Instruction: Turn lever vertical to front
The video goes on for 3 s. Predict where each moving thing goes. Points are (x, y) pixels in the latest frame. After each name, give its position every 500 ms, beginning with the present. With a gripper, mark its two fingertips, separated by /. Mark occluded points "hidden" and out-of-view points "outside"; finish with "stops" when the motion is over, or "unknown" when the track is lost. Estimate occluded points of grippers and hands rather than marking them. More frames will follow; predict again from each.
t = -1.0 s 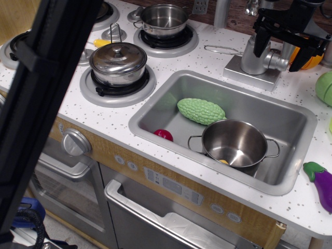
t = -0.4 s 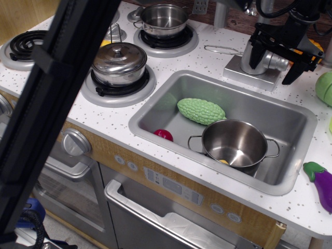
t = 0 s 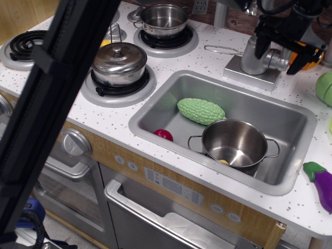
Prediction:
silver faucet lever: (286, 52) (286, 52) (286, 52) (286, 52) (282, 61) (280, 67) (280, 68)
black gripper: (258, 58)/(289, 74) (266, 52)/(293, 65) (274, 45)/(296, 56) (282, 39)/(300, 47) (274, 58)/(292, 63) (271, 72)/(287, 76) (270, 73)/(287, 78)

